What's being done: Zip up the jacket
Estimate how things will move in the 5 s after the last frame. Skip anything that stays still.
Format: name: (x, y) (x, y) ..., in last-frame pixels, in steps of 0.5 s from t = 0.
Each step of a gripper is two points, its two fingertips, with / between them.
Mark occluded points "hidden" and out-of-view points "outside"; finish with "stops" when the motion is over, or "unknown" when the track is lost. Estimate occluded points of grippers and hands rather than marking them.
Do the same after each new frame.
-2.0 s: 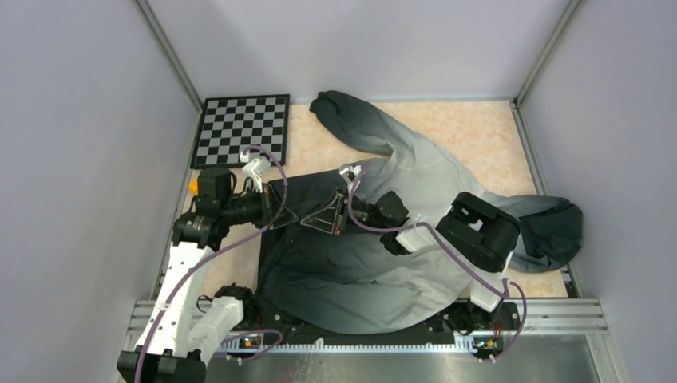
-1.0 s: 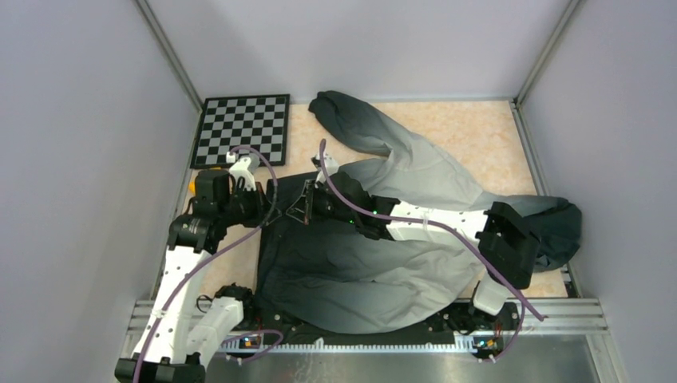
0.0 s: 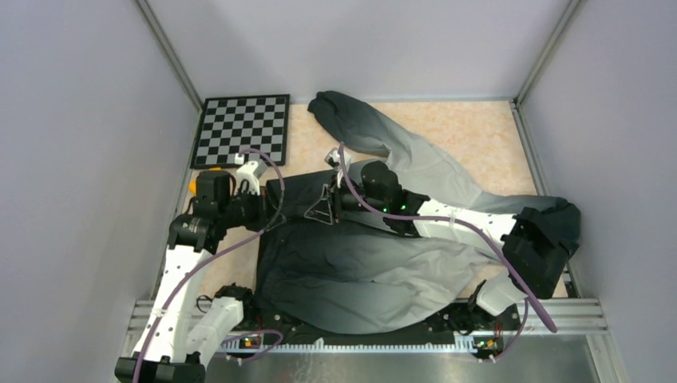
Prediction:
robot's right gripper: (304, 215)/(308, 210) (289, 221)/(289, 220) (305, 226)/(307, 219) (296, 216)/(298, 209) (294, 217)/(295, 213) (294, 218)/(294, 217) (292, 219)/(292, 217) (287, 220)/(288, 219) (287, 220)/(287, 219) (288, 211)/(288, 211) (303, 215)/(303, 215)

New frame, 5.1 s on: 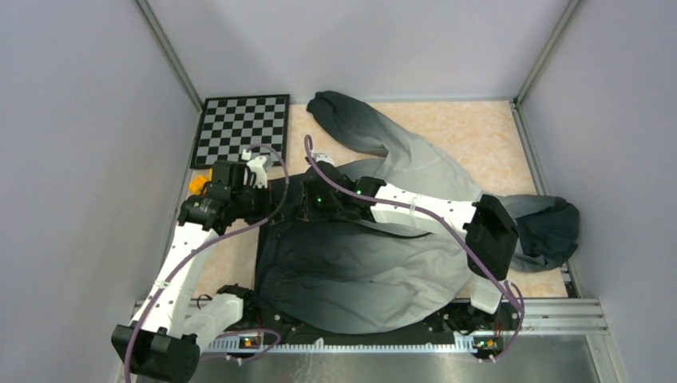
robot's right gripper: (303, 215)/(303, 215) (280, 211)/(281, 211) (282, 215)/(282, 214) (283, 215)/(283, 214) (302, 215)/(303, 215) (328, 227)/(329, 226) (303, 202)/(305, 201) (318, 212)/(324, 208) (308, 218)/(322, 205) (291, 217)/(299, 211) (289, 210)/(292, 208)

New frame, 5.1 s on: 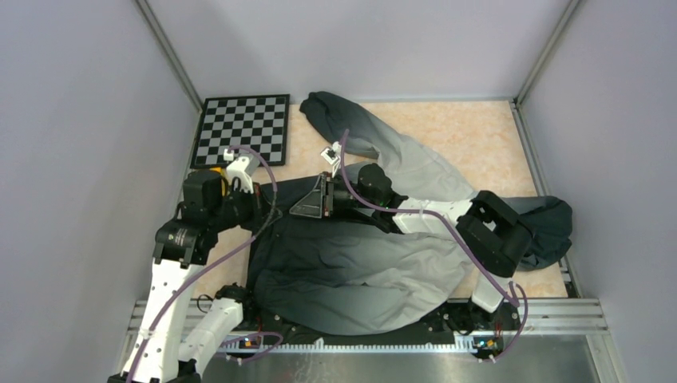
robot's left gripper: (281, 212)/(281, 212) (281, 212)/(281, 212) (281, 212)/(281, 212) (276, 209)/(276, 209) (272, 220)/(272, 220) stops
robot's right gripper: (289, 210)/(292, 208) (289, 211)/(291, 209) (287, 212)/(289, 211) (284, 208)/(285, 209) (288, 219)/(289, 219) (282, 220)/(283, 220) (278, 221)/(278, 221) (271, 219)/(272, 219) (269, 218)/(277, 217) (266, 214)/(277, 212) (276, 221)/(293, 217)

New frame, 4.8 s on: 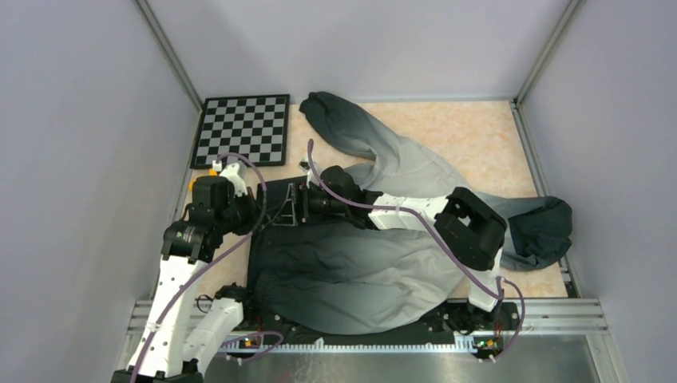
robot's left gripper: (269, 218)/(269, 218) (271, 216)/(271, 216) (272, 217)/(272, 217) (273, 216)/(273, 216) (273, 216)/(273, 216) (273, 215)/(273, 215) (273, 215)/(273, 215) (266, 216)/(266, 216) (261, 210)/(262, 210) (280, 223)/(299, 218) (274, 218)/(292, 210)
robot's right gripper: (273, 222)/(288, 219) (284, 215)/(298, 213) (278, 217)/(288, 216) (278, 215)/(281, 214) (278, 214)/(280, 214) (277, 216)/(279, 216) (277, 220)/(279, 220) (289, 219)/(290, 219) (354, 241)/(354, 241) (303, 211)/(303, 211) (296, 209)/(297, 209)

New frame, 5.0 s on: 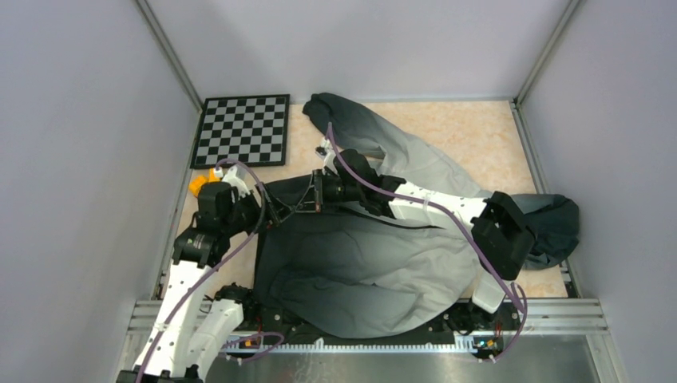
robot's left gripper: (274, 218)/(292, 210) (273, 211)/(289, 205) (280, 207)/(287, 205) (286, 207)/(286, 207) (277, 208)/(285, 206) (281, 208)/(281, 208) stops
robot's right gripper: (296, 209)/(296, 209) (298, 210)/(298, 210) (297, 211)/(297, 211) (296, 212)/(296, 212) (289, 213)/(290, 213) (292, 215)/(293, 215) (281, 215)/(284, 214) (285, 215)/(290, 214) (286, 209)/(286, 209) (287, 215)/(289, 215) (288, 216)/(288, 216)

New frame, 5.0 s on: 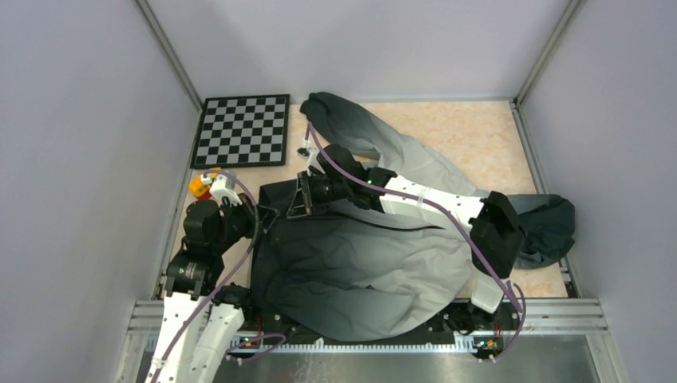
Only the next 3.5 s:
robot's left gripper: (278, 210)/(278, 210) (275, 208)/(275, 208) (271, 214)/(271, 214) (259, 210)/(259, 210) (258, 209)/(258, 209) (242, 214)/(261, 204) (209, 169)/(239, 158) (185, 124)/(225, 125)
robot's right gripper: (287, 216)/(287, 216) (277, 216)/(278, 216) (311, 225)/(311, 225) (426, 222)/(427, 222) (495, 218)/(496, 219) (485, 200)/(507, 206) (489, 125)/(528, 134) (542, 122)/(593, 130)

